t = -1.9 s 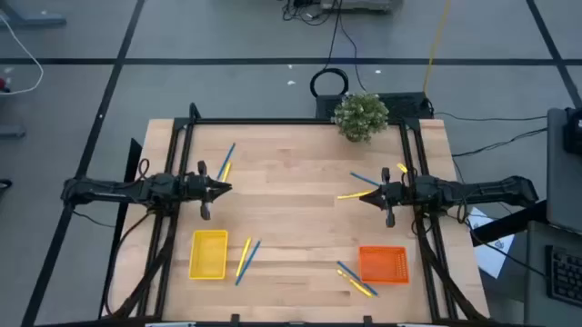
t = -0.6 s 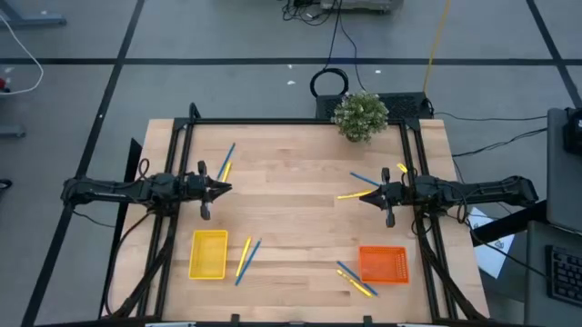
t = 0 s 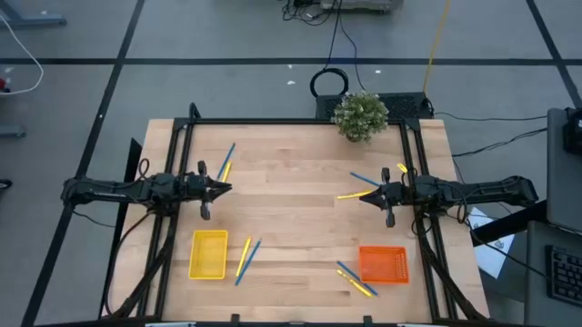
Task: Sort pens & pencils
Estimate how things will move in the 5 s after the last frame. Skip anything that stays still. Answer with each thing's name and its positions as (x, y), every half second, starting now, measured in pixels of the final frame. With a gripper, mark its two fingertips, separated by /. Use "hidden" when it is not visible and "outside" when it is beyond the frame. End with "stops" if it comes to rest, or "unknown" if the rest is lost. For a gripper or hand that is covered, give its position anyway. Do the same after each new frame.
robot's left gripper: (232, 186)/(232, 189) (232, 186)/(232, 189) (232, 186)/(232, 189) (232, 186)/(232, 189) (231, 177)/(231, 179) (231, 168)/(239, 177) (228, 171)/(236, 177) (231, 166)/(239, 170) (227, 169)/(235, 174) (224, 172)/(230, 176) (227, 174)/(229, 175)

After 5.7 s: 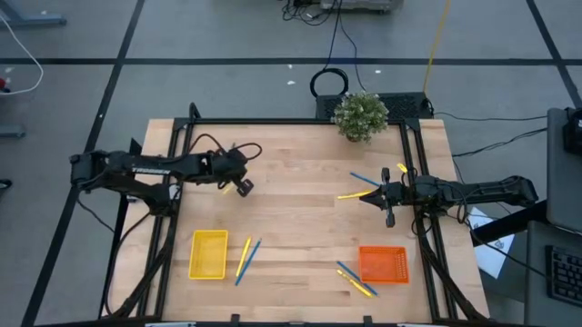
yellow pen: (236, 181) (246, 185) (247, 185) (247, 185) hidden (243, 176) (244, 169) (238, 172) (237, 175) (236, 178) (237, 180)
robot's left gripper: (246, 171)/(246, 171) (251, 172)/(251, 172) (249, 173)/(252, 177) (253, 174)/(258, 182) (254, 180)/(257, 183) (257, 170)/(258, 172) (253, 160)/(253, 162) (243, 167)/(243, 169) (244, 169)/(244, 172) (244, 170)/(244, 172) (244, 174)/(245, 177)
robot's right gripper: (360, 200)/(360, 200) (360, 200)/(360, 200) (360, 200)/(360, 200) (360, 200)/(360, 200) (360, 200)/(360, 200) (360, 200)/(360, 200) (360, 200)/(360, 200) (360, 200)/(360, 200) (363, 191)/(363, 191) (352, 191)/(352, 191) (328, 189)/(328, 189)

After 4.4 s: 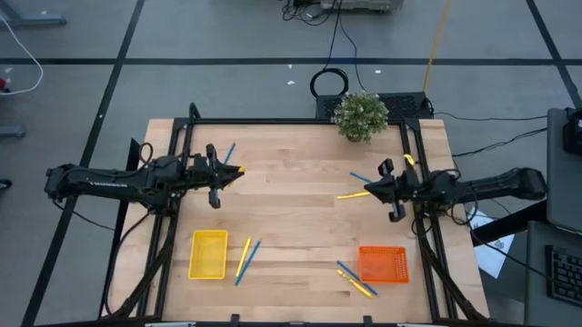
yellow pen: (236, 177) (236, 180) (239, 181) (241, 206) (228, 235) (218, 246) (210, 253) stops
robot's left gripper: (244, 170)/(244, 172) (244, 175)/(245, 177) (247, 175)/(247, 178) (254, 197)/(254, 199) (236, 230)/(236, 232) (222, 248)/(223, 250) (218, 241)/(219, 242) (216, 239)/(221, 245) (225, 224)/(229, 231) (245, 190)/(247, 200) (259, 193)/(257, 202)
robot's right gripper: (361, 189)/(361, 189) (329, 190)/(329, 190) (327, 190)/(327, 188) stops

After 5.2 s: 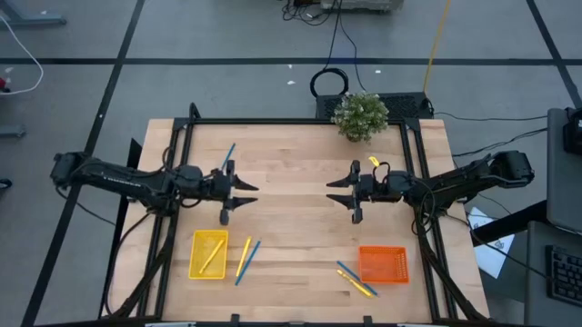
yellow pen: hidden (355, 194) (355, 194) (355, 194) (355, 194) (349, 197) (336, 193) stops
robot's right gripper: (326, 194)/(326, 185) (340, 192)/(344, 185) (364, 198)/(366, 191) (365, 198)/(367, 192) (366, 198)/(367, 197) (357, 200)/(357, 199) (334, 194)/(334, 194) (340, 192)/(341, 187) (344, 193)/(344, 185) (339, 190)/(340, 182) (337, 180)/(343, 176)

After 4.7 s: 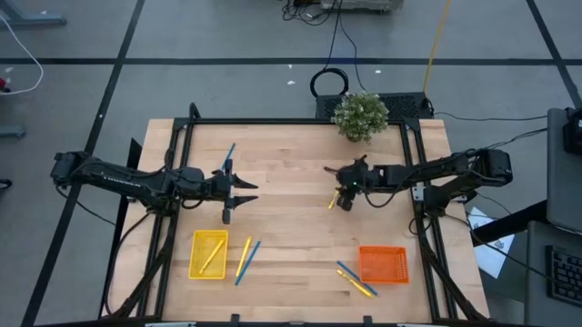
robot's right gripper: (336, 186)/(339, 181) (339, 177)/(345, 174) (339, 180)/(345, 177) (336, 184)/(341, 179) (333, 187)/(335, 180) (333, 185)/(337, 182) (335, 189)/(340, 186) (334, 190)/(339, 187) (341, 192)/(345, 190) (344, 192)/(345, 192) (338, 190)/(339, 190)

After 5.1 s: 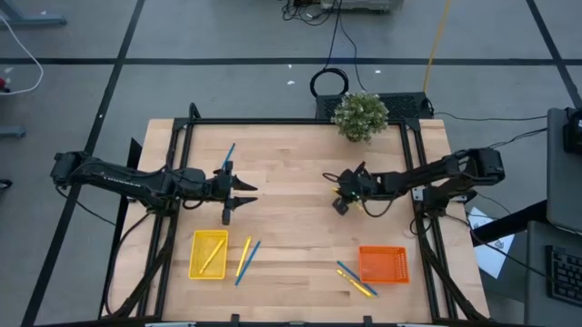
yellow pen: (346, 199) (329, 191) (312, 183) (300, 189) (291, 193) (290, 193) (290, 193) (288, 193) (278, 188) (263, 180) (238, 183)
robot's left gripper: (258, 189)/(258, 198) (258, 187)/(258, 196) (273, 190)/(273, 199) (278, 187)/(278, 196) (295, 195)/(295, 204) (299, 194)/(298, 203) (298, 197)/(298, 199) (297, 196)/(297, 198) (294, 194)/(294, 195) (273, 183)/(273, 185) (249, 187)/(249, 189)
robot's right gripper: (336, 190)/(336, 190) (312, 179)/(312, 178) (304, 177)/(304, 176) (301, 183)/(301, 182) (285, 189)/(285, 188) (285, 190)/(285, 189) (285, 190)/(285, 189) (285, 194)/(285, 184) (289, 195)/(289, 183) (304, 194)/(304, 182) (307, 195)/(307, 183)

